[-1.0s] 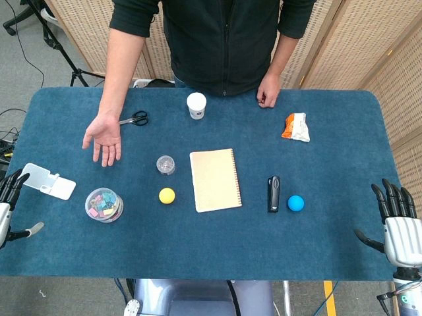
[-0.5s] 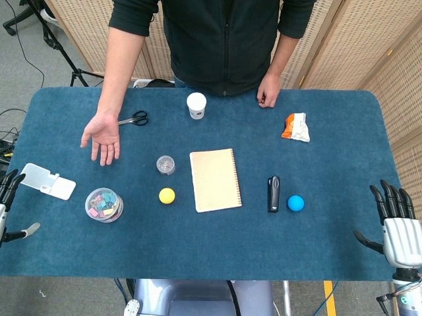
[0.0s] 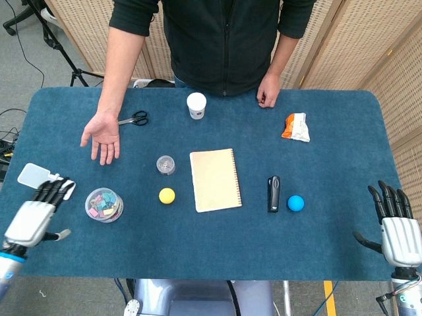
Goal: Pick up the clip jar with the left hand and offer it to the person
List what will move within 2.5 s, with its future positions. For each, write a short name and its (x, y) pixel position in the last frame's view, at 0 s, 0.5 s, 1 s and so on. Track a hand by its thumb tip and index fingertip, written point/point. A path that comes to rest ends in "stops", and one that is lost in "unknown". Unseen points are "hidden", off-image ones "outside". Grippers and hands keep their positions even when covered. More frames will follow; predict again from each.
clear jar of colorful clips: (104, 205) (104, 205) (104, 205) (108, 184) (112, 153) (109, 146)
left robot hand: (71, 231)/(75, 183) (98, 228)/(108, 184) (107, 222)/(119, 186) (110, 201)/(120, 168) (116, 170)/(123, 135) (113, 164)/(114, 115)

